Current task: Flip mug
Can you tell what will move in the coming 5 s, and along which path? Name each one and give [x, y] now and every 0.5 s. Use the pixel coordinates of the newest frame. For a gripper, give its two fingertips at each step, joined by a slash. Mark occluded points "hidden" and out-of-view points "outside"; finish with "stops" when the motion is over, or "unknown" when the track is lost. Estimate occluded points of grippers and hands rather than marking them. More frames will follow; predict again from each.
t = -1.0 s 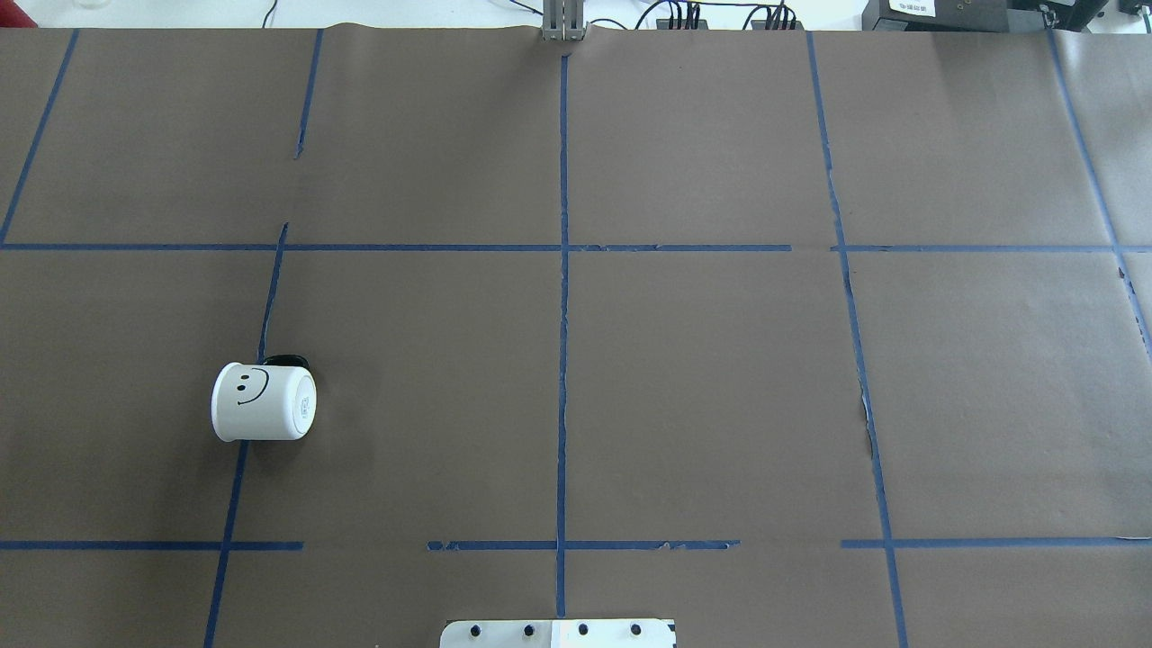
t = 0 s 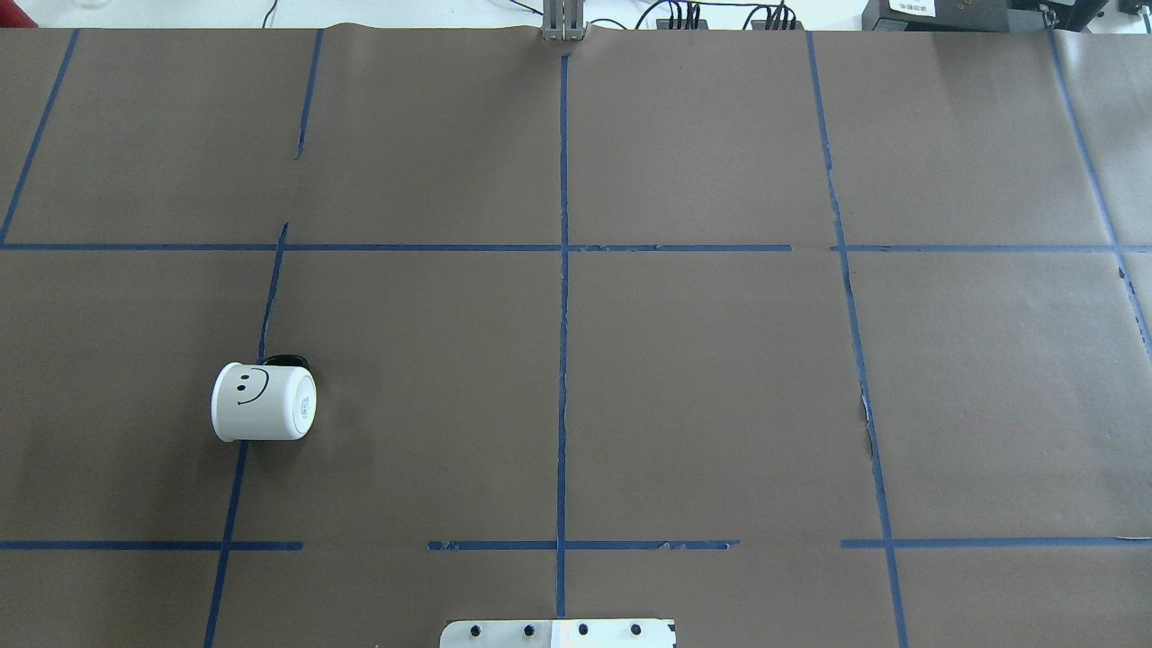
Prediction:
white smiley mug with black handle: [265, 401] [265, 401] [265, 401] [265, 401] [265, 401] [265, 401] [267, 401] [274, 401] [300, 400] [359, 365] [410, 330]
robot's left gripper: outside outside outside outside/[57, 321] [101, 391]/[154, 380] [186, 383]/[226, 362] [221, 394]/[257, 376] [257, 400]/[273, 393] [311, 394]/[313, 392] [363, 354]/[366, 352] [435, 306]/[439, 303]

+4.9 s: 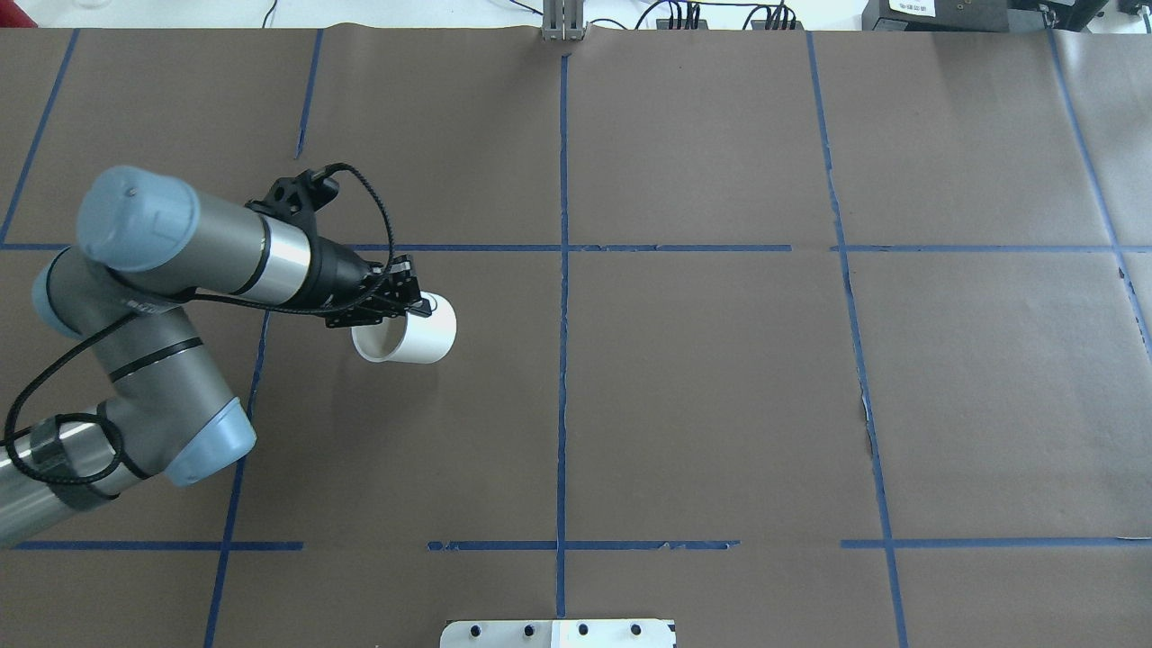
white smiley mug with black handle: [403, 329] [452, 332] [501, 334] [550, 337] stops
robot's left gripper: [422, 313]/[426, 310] [510, 283]/[515, 281] [572, 310]/[577, 308] [574, 327]/[578, 325] [573, 330]/[579, 327] [548, 316]/[589, 299] [393, 263]/[468, 245] [133, 228]/[213, 233] outside outside outside

